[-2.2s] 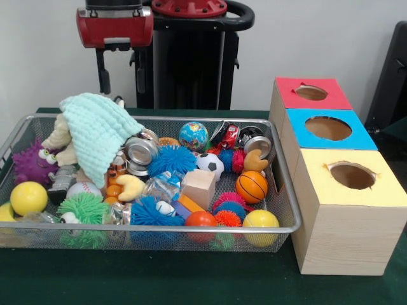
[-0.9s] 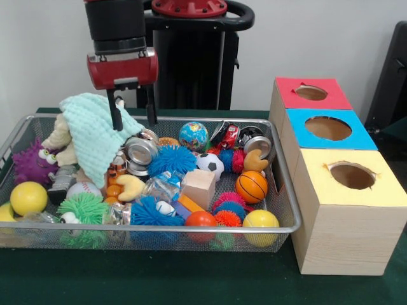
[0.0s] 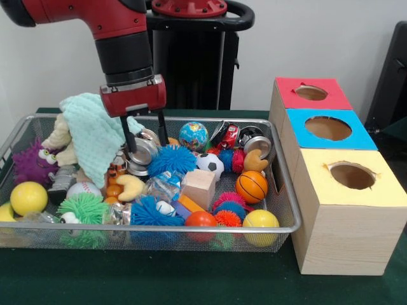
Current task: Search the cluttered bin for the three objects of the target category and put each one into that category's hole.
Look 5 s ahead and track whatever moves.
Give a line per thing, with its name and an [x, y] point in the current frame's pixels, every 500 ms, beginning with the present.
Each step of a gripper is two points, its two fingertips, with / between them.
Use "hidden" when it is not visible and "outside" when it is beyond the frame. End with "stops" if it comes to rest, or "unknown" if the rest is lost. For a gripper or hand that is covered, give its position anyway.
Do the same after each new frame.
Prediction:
gripper: [161, 146]/[138, 152] [150, 142]/[126, 147] [145, 133]/[119, 138] [173, 119]/[147, 123] [193, 117]/[167, 122] [181, 123]/[152, 127] [156, 128]/[124, 130] [132, 144]/[101, 147] [133, 164]/[103, 167] [146, 173]/[119, 178] [152, 183]/[126, 187]

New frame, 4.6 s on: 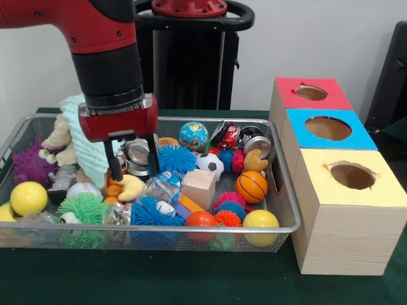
gripper: [149, 176]/[122, 181] [152, 185]/[127, 190] [138, 193]/[113, 197] [110, 201]/[82, 205] [115, 199]/[88, 203] [140, 202]/[114, 208] [150, 204]/[126, 210] [146, 206]/[122, 212] stops

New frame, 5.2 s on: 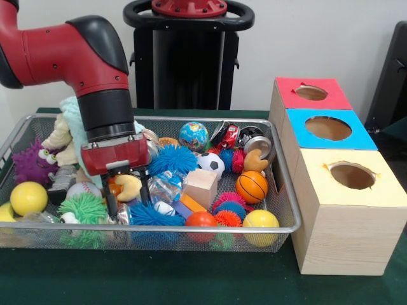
crushed gold can: [118, 224] [119, 224] [120, 223] [111, 212] [103, 188] [93, 168] [75, 154] [50, 140] [51, 141] [54, 141] [56, 142]
gripper: [144, 209]/[119, 215] [133, 211]/[127, 213] [134, 212]/[128, 213] [124, 199]/[118, 200] [115, 168]/[110, 169] [107, 148]/[101, 149] [89, 138]/[83, 138] [64, 125]/[60, 125] [62, 126]/[62, 126] [72, 129]/[67, 129] [82, 128]/[60, 128]

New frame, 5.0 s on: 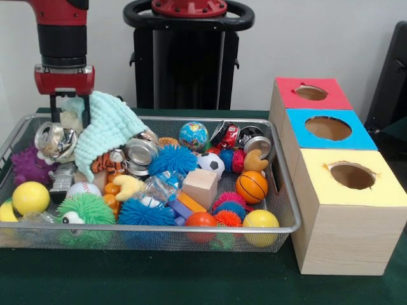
crushed silver-topped can: [142, 147] [142, 147] [142, 147] [142, 147] [142, 147] [142, 147] [142, 147] [142, 147] [142, 148] [142, 150] [147, 153]
gripper: [82, 128]/[60, 128] [87, 121]/[65, 122] [101, 104]/[78, 105] [111, 109]/[87, 111] [124, 125]/[98, 128] [129, 135]/[105, 139] [129, 145]/[105, 150] [139, 153]/[117, 159] [153, 161]/[131, 168] [161, 174]/[140, 181] [172, 177]/[151, 185]

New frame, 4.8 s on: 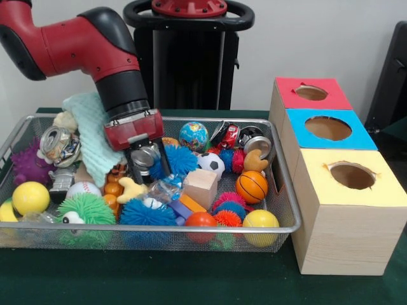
blue spiky ball with eyes: [174, 163] [176, 164] [181, 165] [185, 167] [188, 169] [189, 171] [188, 171] [188, 171] [183, 170] [179, 169] [176, 168]
crushed silver-topped can: [145, 152] [149, 154] [154, 154] hidden hidden [163, 158] [162, 157] [162, 156] [157, 153] [154, 152] [146, 147]
crushed clear plastic bottle: [164, 190] [169, 191] [177, 192] [186, 193] [192, 198] [191, 203] [188, 204] stops
wooden cube: [200, 187] [205, 189] [212, 190] [220, 191] [226, 192] [228, 193] [227, 193] [225, 193] [216, 193] [212, 193] [212, 193]
small soccer ball: [209, 167] [211, 168] [215, 168] [218, 169] stops
gripper: [166, 175]/[145, 183] [174, 178]/[153, 186] [182, 179]/[161, 188] [194, 179]/[173, 189] [207, 180]/[187, 190] [213, 181]/[193, 189] [209, 182]/[188, 188] [208, 180]/[187, 183] [196, 174]/[175, 176] [186, 172]/[165, 173] [168, 168]/[168, 168]

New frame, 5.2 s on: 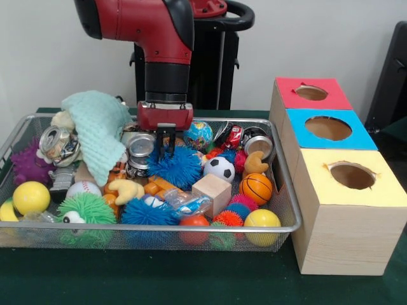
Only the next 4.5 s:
blue spiky ball with eyes: [174, 166] [149, 146] [132, 130] [141, 131] [152, 133] [152, 134] stops
crushed silver-topped can: [141, 144] [111, 125] [95, 112] [99, 115] [100, 117] [102, 119] [108, 125] stops
mint green cloth: [98, 130] [85, 128] [72, 129] stops
gripper: [164, 163]/[164, 163] [137, 143]/[137, 143] [118, 123]/[118, 123] [130, 126]/[118, 127] [144, 127]/[125, 129] [145, 123]/[126, 125] [156, 106]/[137, 108] [171, 93]/[152, 95] [196, 96]/[178, 98] [211, 105]/[192, 107]

